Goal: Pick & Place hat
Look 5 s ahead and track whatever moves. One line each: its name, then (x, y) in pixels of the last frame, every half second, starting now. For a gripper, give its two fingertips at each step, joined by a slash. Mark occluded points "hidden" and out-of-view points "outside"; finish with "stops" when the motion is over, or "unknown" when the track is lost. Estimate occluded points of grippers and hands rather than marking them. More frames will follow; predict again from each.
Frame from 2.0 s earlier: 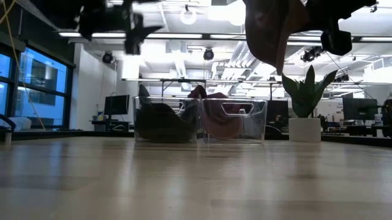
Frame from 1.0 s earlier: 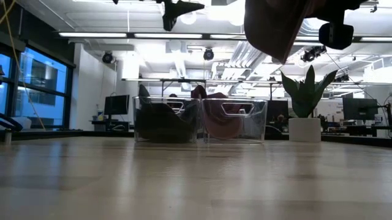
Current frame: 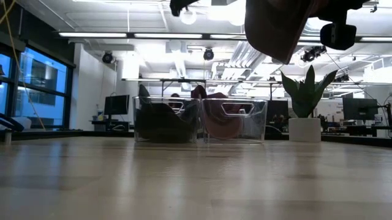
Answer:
reddish-brown baseball cap: (279, 18) (278, 19) (278, 20) (278, 21) (277, 20) (277, 20) (268, 29) (254, 43) (251, 40) (256, 23) (253, 21)
robot's left gripper: outside outside outside outside outside outside outside (252, 0)/(252, 0) (248, 0)/(248, 0) outside (235, 0)/(235, 0)
robot's right gripper: (296, 14)/(296, 14) (292, 22)/(292, 22) (292, 22)/(292, 22) (292, 21)/(292, 21) (292, 19)/(292, 19) (293, 18)/(293, 18) (296, 12)/(296, 16) (304, 0)/(302, 20) outside (297, 3)/(296, 9) (276, 24)/(278, 22)

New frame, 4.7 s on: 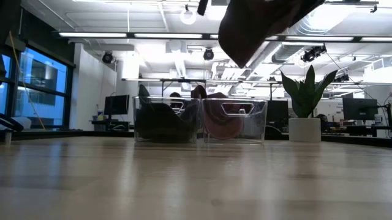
reddish-brown baseball cap: (258, 16) (250, 23) (241, 30) (239, 33) (241, 31) (241, 29) (243, 28) (251, 28) (259, 44) (248, 57) (232, 69)
robot's left gripper: outside (230, 6)/(230, 6) (230, 5)/(230, 5) outside outside outside outside outside (220, 5)/outside (191, 27)/(200, 10) (181, 33)/(188, 16)
robot's right gripper: (289, 25)/(289, 27) (270, 18)/(272, 15) (246, 12)/(252, 9) (234, 25)/(240, 19) (245, 18)/(254, 6) (247, 13)/(255, 6) (246, 13)/(246, 13) (255, 8)/(255, 8) (255, 12)/(255, 12) (244, 20)/(244, 20) (229, 31)/(229, 31)

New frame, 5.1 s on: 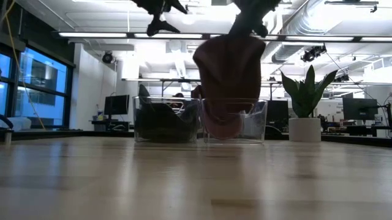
reddish-brown baseball cap: (230, 77) (228, 90) (227, 101) (227, 104) (227, 106) stops
robot's left gripper: (180, 32)/(187, 15) (174, 30)/(181, 12) (175, 27)/(181, 8) (175, 27)/(181, 8) (173, 27)/(179, 9) (163, 23)/(168, 3) (141, 24)/(143, 1) (124, 40)/(127, 16) (125, 57)/(129, 36) (124, 62)/(128, 42) (125, 65)/(126, 43)
robot's right gripper: (228, 38)/(228, 38) (219, 59)/(219, 59) (220, 74)/(220, 74) (223, 82)/(223, 82) (219, 69)/(225, 73) (243, 4)/(247, 13) outside (275, 14)/(275, 25) (295, 11)/(294, 21) (307, 21)/(306, 30) (308, 16)/(307, 26)

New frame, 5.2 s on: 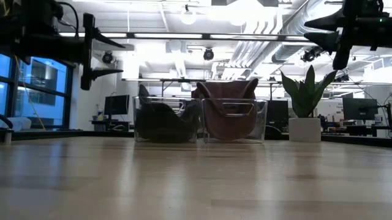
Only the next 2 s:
robot's left gripper: (124, 68)/(126, 46) (121, 78)/(124, 57) (116, 95)/(121, 74) (108, 110)/(117, 90) (106, 113)/(115, 95)
robot's right gripper: (306, 23)/(305, 32) (304, 30)/(303, 39) (303, 31)/(302, 39) (301, 39)/(301, 44) (301, 39)/(301, 44)

